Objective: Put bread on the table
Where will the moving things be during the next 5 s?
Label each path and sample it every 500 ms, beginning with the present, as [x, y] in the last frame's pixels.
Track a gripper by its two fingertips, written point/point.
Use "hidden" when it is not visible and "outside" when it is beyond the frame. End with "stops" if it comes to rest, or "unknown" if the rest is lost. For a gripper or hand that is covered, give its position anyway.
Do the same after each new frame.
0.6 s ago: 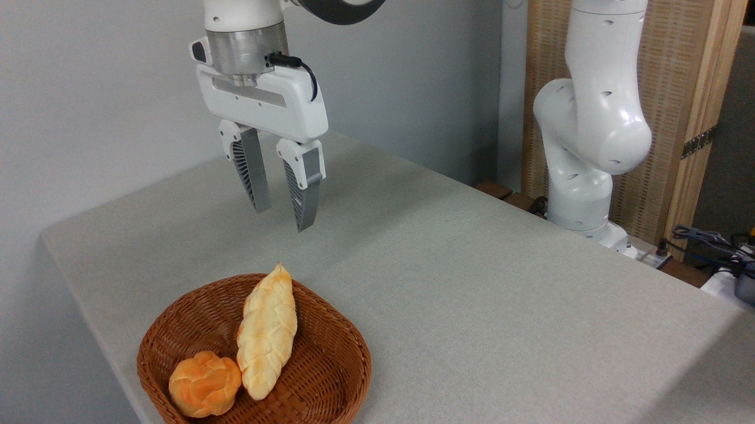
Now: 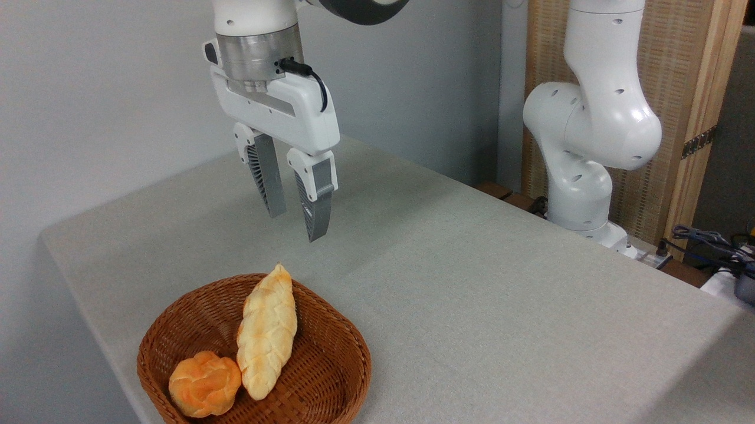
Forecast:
long braided bread: [268, 331] [268, 331] [268, 331] [268, 331] [268, 331] [267, 332] [260, 305] [287, 268] [339, 238] [355, 250] [347, 253]
round orange bun: [205, 384] [205, 384] [205, 384] [205, 384] [205, 384] [205, 384] [210, 379] [220, 385] [231, 399] stops
robot gripper: [277, 216]/[316, 239] [258, 237]/[298, 264] [239, 259]/[281, 289] [235, 300]/[277, 329] [244, 319]/[287, 348] [248, 321]/[280, 345] [246, 296]/[266, 312] [274, 260]/[293, 275] [328, 232]/[346, 244] [330, 233]/[357, 252] [285, 221]/[314, 243]

